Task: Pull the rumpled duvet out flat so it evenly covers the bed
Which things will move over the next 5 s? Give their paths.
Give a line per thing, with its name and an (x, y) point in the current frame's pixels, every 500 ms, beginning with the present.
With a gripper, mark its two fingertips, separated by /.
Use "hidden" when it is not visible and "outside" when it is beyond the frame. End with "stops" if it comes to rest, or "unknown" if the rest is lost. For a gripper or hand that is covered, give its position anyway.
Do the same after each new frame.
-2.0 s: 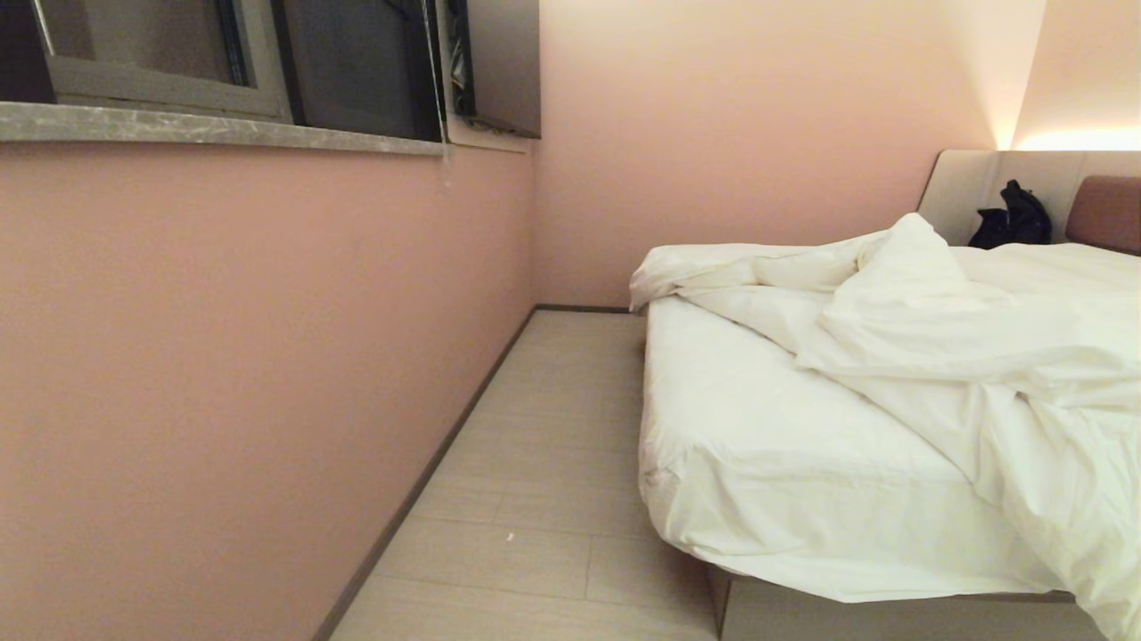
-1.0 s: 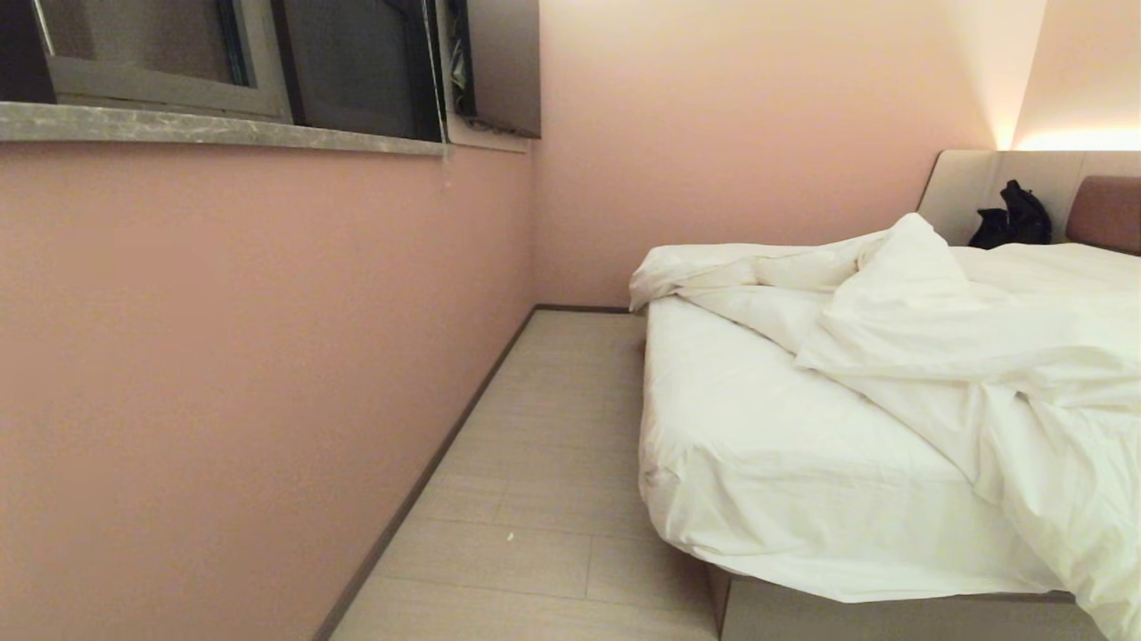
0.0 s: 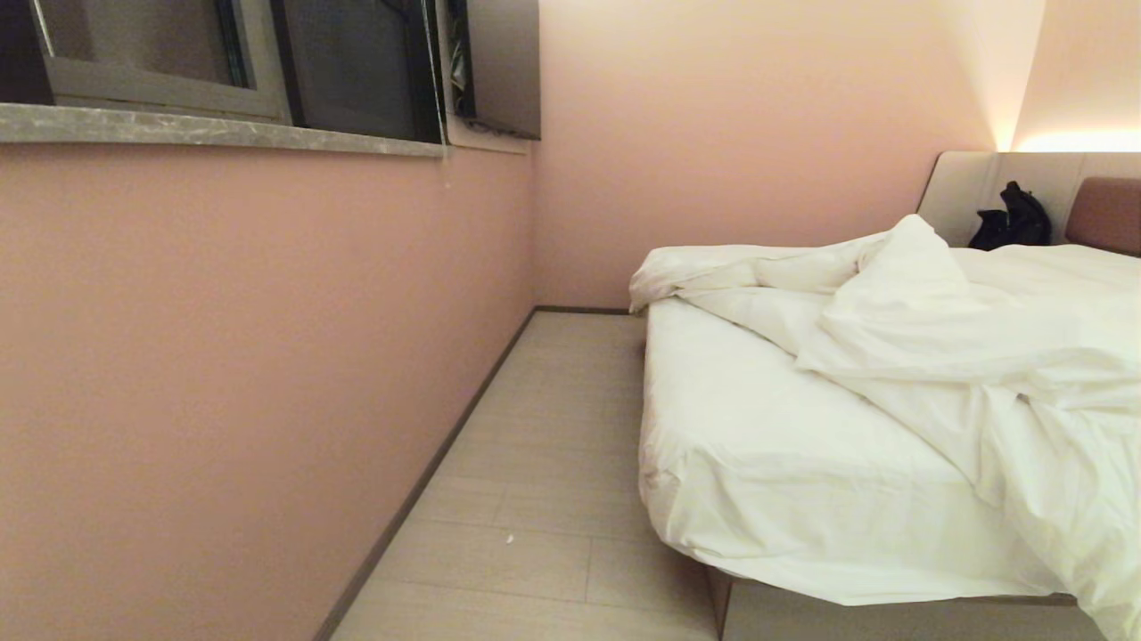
white duvet: (977, 356) (985, 362) (991, 365) (995, 367) (995, 367) (994, 367) (989, 368) (984, 369) (976, 375) (957, 391) (934, 406)

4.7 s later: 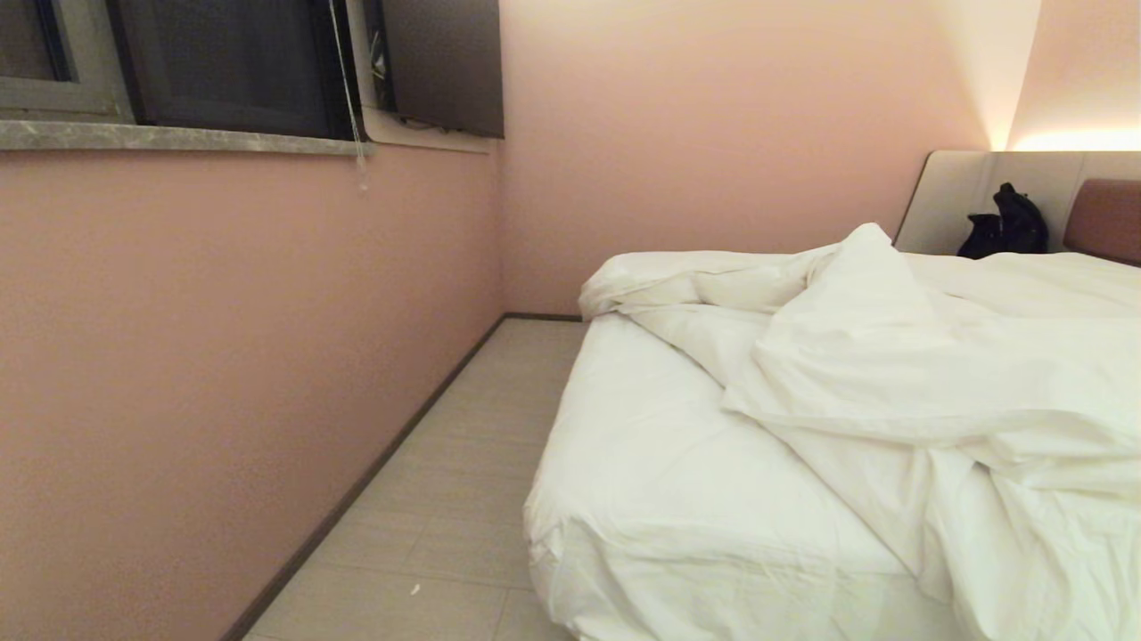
white duvet: (950, 397) (925, 410) (901, 424) (875, 436) (854, 442) stops
robot's left gripper: outside outside outside outside outside outside outside outside outside (285, 325)/(287, 323) (458, 331)/(459, 330)

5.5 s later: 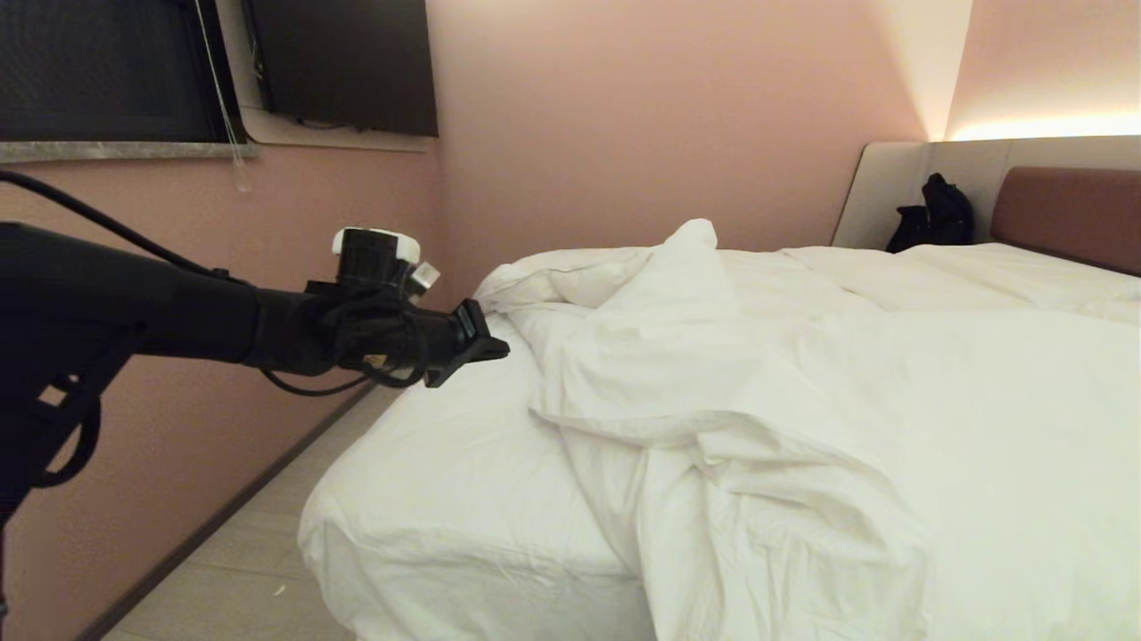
robot's left gripper: (510, 349)/(512, 348) (532, 362)/(536, 358) (544, 400)/(577, 385) (566, 420)/(613, 398) (570, 417)/(615, 378) (581, 422)/(630, 383) (607, 426)/(661, 389) (615, 424)/(669, 388) (629, 417)/(659, 398) (643, 406)/(644, 405) (602, 400)/(603, 399)

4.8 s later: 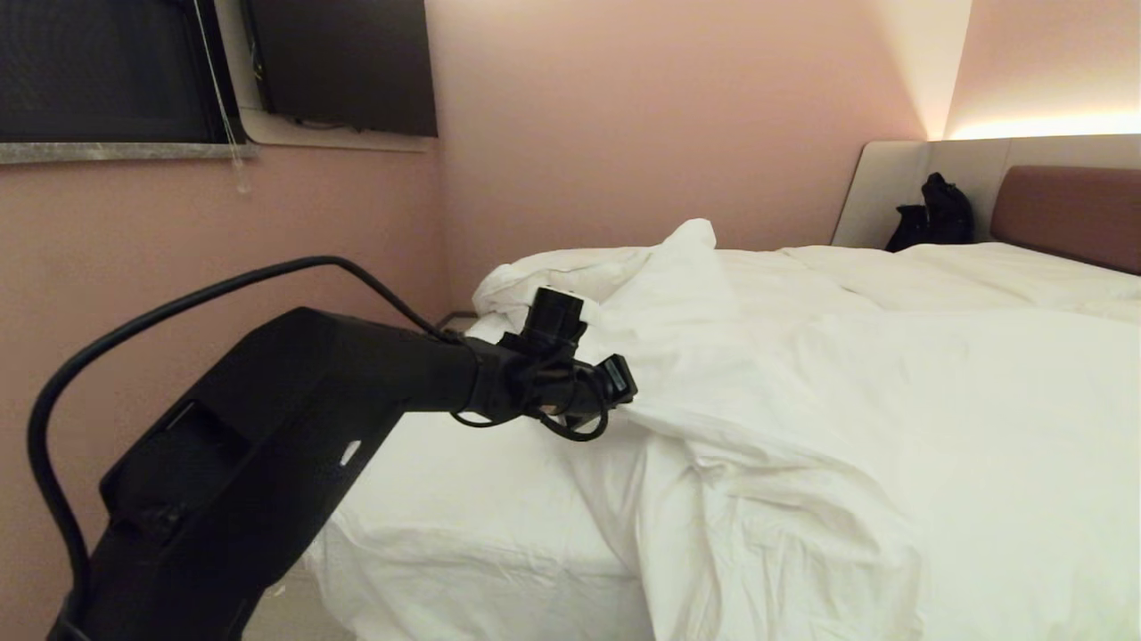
white duvet: (852, 440) (843, 440) (809, 440) (731, 453) (699, 458) (684, 464) (670, 469) (663, 473) (687, 468) (716, 462) (731, 458)
robot's left gripper: (627, 395)/(628, 394) (539, 385)/(541, 385) (421, 344)/(423, 343) (244, 367)/(247, 366) (128, 416)/(131, 414) outside outside outside outside/(53, 564) outside (129, 548)/(217, 527)

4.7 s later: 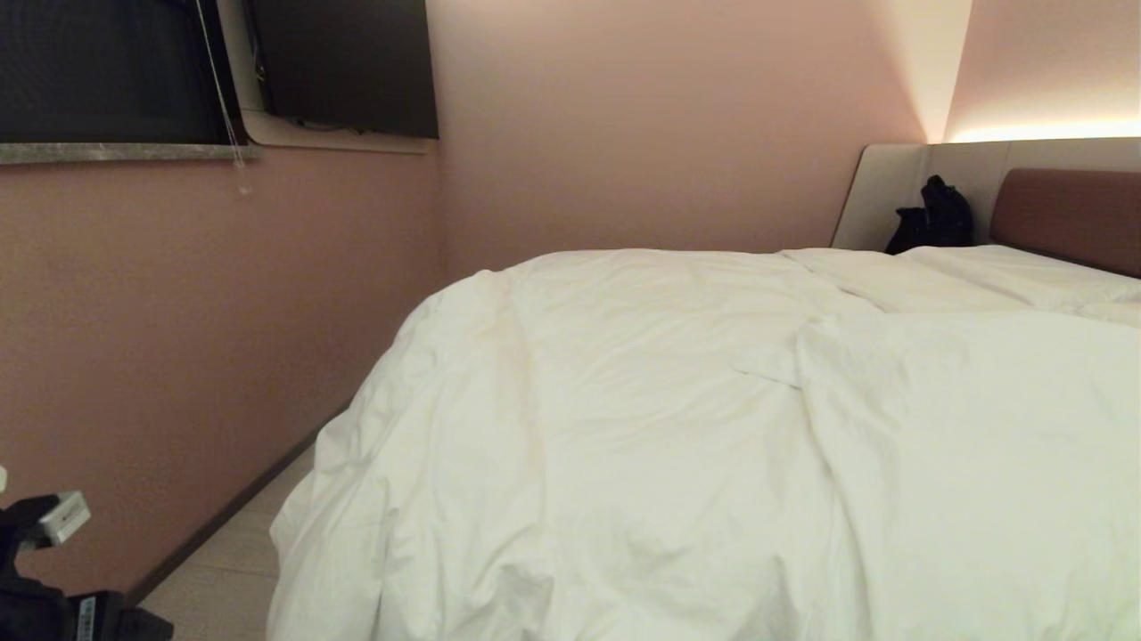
robot's left gripper: outside/(180, 622) (182, 452)/(229, 441) (299, 368)/(300, 368) (351, 372)/(353, 371) (369, 384)/(370, 384) (379, 390)/(380, 389) (370, 397)/(388, 390) (362, 409)/(398, 400) (370, 414)/(413, 412) (377, 420)/(422, 418) (385, 426)/(430, 425)

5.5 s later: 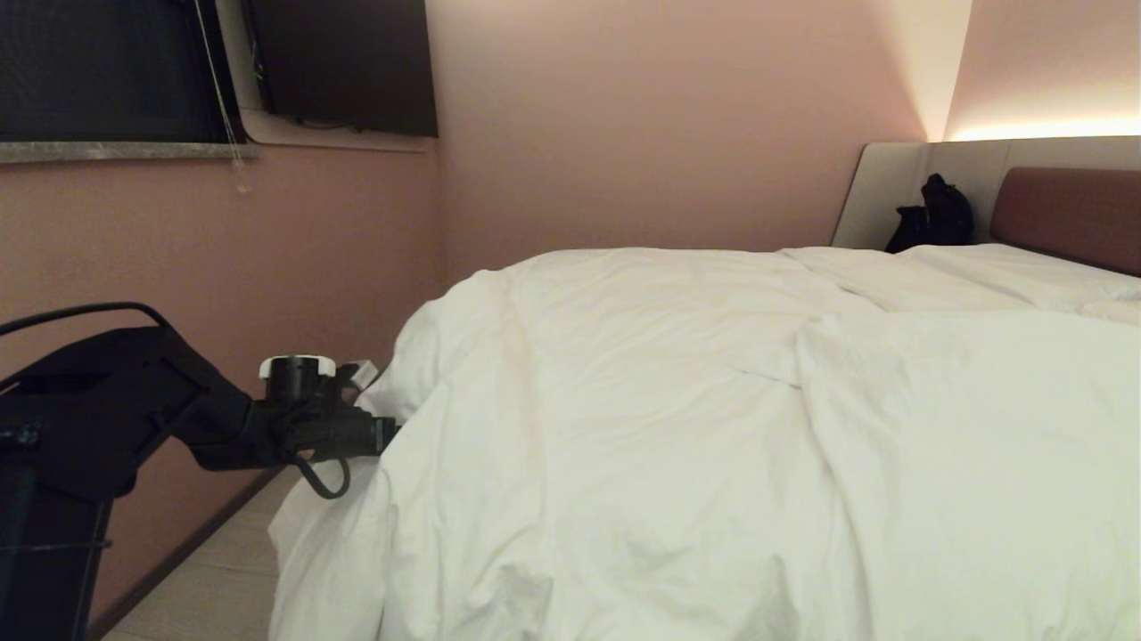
white duvet: (733, 458) (733, 458) (733, 458) (730, 458) (711, 459) stops
robot's left gripper: (391, 432)/(437, 432) (399, 435)/(429, 435) (411, 432)/(412, 432) (388, 430)/(389, 430) (291, 422)/(292, 422) (226, 412)/(228, 411) (205, 388)/(207, 388) (211, 358)/(213, 357) (215, 370)/(217, 369) (200, 412)/(201, 411) (213, 428)/(214, 427)

